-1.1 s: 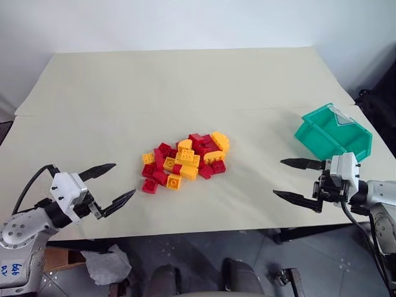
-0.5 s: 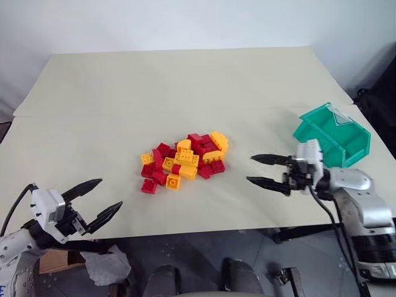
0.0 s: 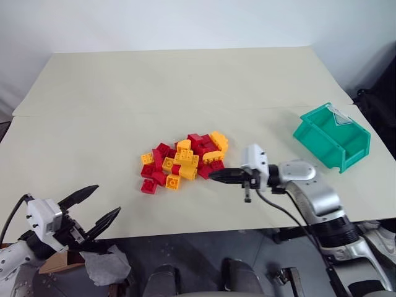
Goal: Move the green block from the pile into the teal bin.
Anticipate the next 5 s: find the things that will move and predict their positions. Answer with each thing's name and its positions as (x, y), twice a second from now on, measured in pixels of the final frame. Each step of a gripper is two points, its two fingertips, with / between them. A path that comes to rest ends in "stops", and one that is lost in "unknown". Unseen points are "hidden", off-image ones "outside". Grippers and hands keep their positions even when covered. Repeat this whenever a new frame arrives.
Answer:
green block: hidden hidden hidden hidden (184, 150) (183, 149) (181, 149) (181, 149) (182, 149) (183, 150) (203, 135)
small yellow block: (184, 145) (183, 140) (174, 116) (177, 116) stops
stepped yellow block: (187, 158) (181, 152) (168, 134) (172, 134) (175, 134) (174, 134) stops
left gripper: (99, 185)/(121, 207) (120, 173)/(141, 196) (118, 171)/(139, 194) (112, 171)/(134, 191) (113, 169)/(135, 189) (116, 167)/(138, 189) (121, 170)/(142, 191) (124, 171)/(146, 193) (124, 170)/(147, 191) (124, 169)/(147, 189) (134, 163)/(156, 185)
right gripper: (209, 174)/(209, 176) (179, 157)/(179, 160) (158, 154)/(158, 157) (190, 156)/(189, 162) (237, 146)/(233, 156) (247, 143)/(241, 159) (201, 143)/(195, 156) (176, 143)/(170, 154) (179, 143)/(174, 156) (183, 142)/(178, 157) (206, 128)/(199, 141)

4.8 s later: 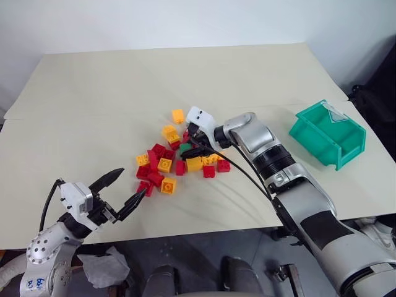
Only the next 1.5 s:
green block: (186, 148) (230, 115) (301, 106) (353, 113)
left gripper: (124, 168)/(147, 188) (149, 155)/(168, 181) (174, 151)/(190, 180) (189, 152)/(202, 183)
right gripper: (187, 143)/(181, 155) (234, 107)/(226, 120) (300, 100)/(293, 110) (343, 111)/(338, 117)

